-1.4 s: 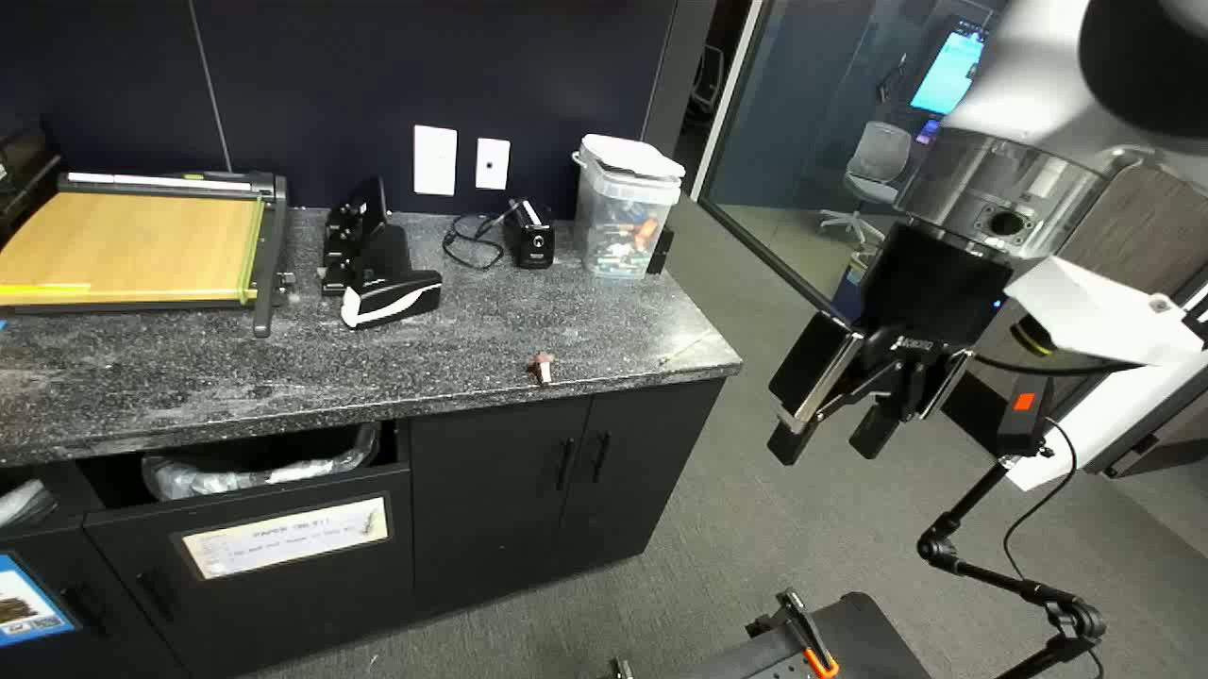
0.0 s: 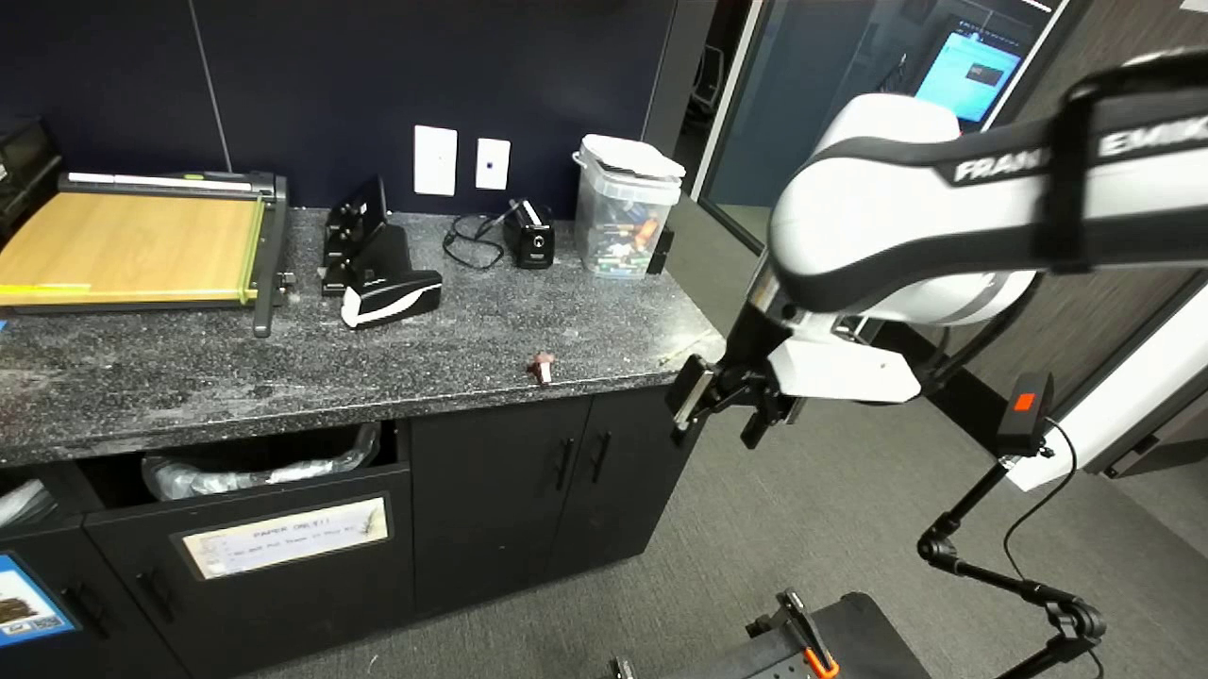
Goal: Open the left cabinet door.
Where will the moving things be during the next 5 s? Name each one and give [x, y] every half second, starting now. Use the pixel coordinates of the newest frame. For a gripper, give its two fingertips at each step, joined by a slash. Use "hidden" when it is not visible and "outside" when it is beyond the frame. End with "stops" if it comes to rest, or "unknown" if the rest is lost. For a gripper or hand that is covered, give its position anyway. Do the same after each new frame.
black cabinet door: [493, 502] [493, 502] [493, 502] [493, 502] [493, 502] [493, 502] [493, 502] [496, 510] [495, 534] stops
gripper: [743, 439]/[679, 439] [675, 473]/[621, 477] [630, 493]/[581, 496] [597, 473]/[552, 473] [592, 464]/[550, 467] [573, 456]/[552, 460] [564, 451]/[559, 452] [568, 473]/[562, 473] [558, 519]/[552, 519] [554, 527]/[547, 527] [560, 534]/[524, 536]

